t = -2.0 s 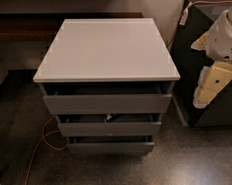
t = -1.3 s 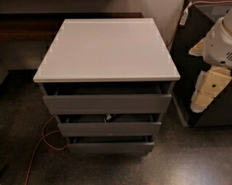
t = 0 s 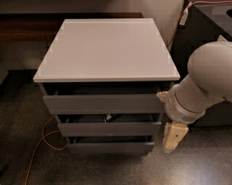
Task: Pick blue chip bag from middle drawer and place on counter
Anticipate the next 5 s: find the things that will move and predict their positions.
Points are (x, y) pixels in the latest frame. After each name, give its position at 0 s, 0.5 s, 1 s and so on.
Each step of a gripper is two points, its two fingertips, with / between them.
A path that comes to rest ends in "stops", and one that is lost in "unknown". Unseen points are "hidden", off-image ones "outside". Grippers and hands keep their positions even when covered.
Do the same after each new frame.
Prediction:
robot gripper: (157, 95)/(166, 151) (152, 99)/(159, 153) (147, 103)/(152, 155) (144, 106)/(149, 155) (141, 109)/(146, 155) (138, 112)/(142, 155) (134, 114)/(138, 155) (133, 116)/(136, 155) (132, 117)/(134, 153) (131, 117)/(133, 152) (131, 116)/(132, 150)

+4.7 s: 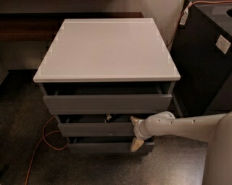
gray drawer: (109, 113) (109, 113) (109, 113) (109, 113) (109, 113) (109, 113) (109, 115) (110, 116) (109, 120) (109, 122) (109, 123)
blue chip bag: (115, 111) (115, 111) (115, 111) (115, 111) (115, 111) (115, 111) (115, 112) (115, 114) (115, 118) (115, 120) (115, 122)
robot gripper: (130, 117)/(132, 151) (131, 116)/(132, 149) (131, 115)/(131, 147) (131, 115)/(130, 146) (130, 117)/(129, 139) (129, 121)/(128, 133) (129, 122)/(128, 133) (129, 124)/(129, 135) (129, 129)/(129, 139) (129, 131)/(129, 141) (129, 133)/(129, 143)

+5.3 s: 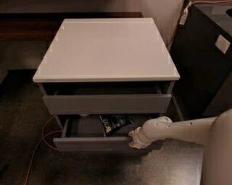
robot gripper: (128, 134)/(129, 145) (128, 134)/(129, 145) (128, 134)/(129, 145) (128, 134)/(129, 145) (128, 135)/(128, 147) (127, 137)/(128, 150) (127, 138)/(128, 149) (127, 139)/(128, 150) (127, 139)/(128, 150) (127, 139)/(128, 150) (127, 135)/(130, 159)

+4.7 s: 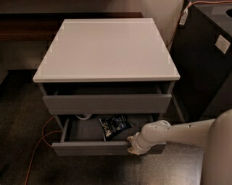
robot gripper: (127, 139)/(128, 150) (127, 134)/(131, 164) (127, 131)/(132, 167) (126, 138)/(128, 158) (126, 141)/(126, 152) (126, 142)/(126, 154) (126, 143)/(126, 155) (125, 144)/(126, 156) stops

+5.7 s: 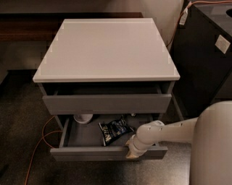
gray drawer: (109, 132) (109, 132) (109, 135) (109, 138) (109, 140) stops
blue chip bag: (115, 130) (115, 131) (115, 134) (115, 137) (115, 138) stops
white bowl: (83, 115) (83, 116) (83, 118) (83, 121) (82, 122) stops
black and white snack bar: (135, 110) (135, 110) (135, 113) (135, 115) (135, 116) stops
robot gripper: (125, 145)/(126, 157) (125, 145)/(127, 163) (124, 148)/(126, 165) (124, 153)/(125, 166) (124, 154)/(125, 168) (124, 156)/(125, 169) (123, 153)/(126, 175) (123, 148)/(129, 182) (122, 143)/(129, 181) (120, 137)/(128, 175) (119, 132)/(127, 169)

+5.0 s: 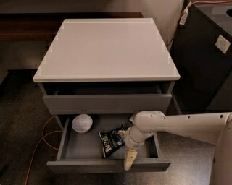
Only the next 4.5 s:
robot gripper: (119, 132)/(127, 169) (119, 125)/(126, 161) (119, 121)/(126, 155) (119, 119)/(126, 151) (119, 121)/(126, 152) (117, 120)/(123, 152) (115, 122)/(120, 154) (115, 127)/(118, 152) (115, 131)/(116, 149) (115, 133)/(115, 144)

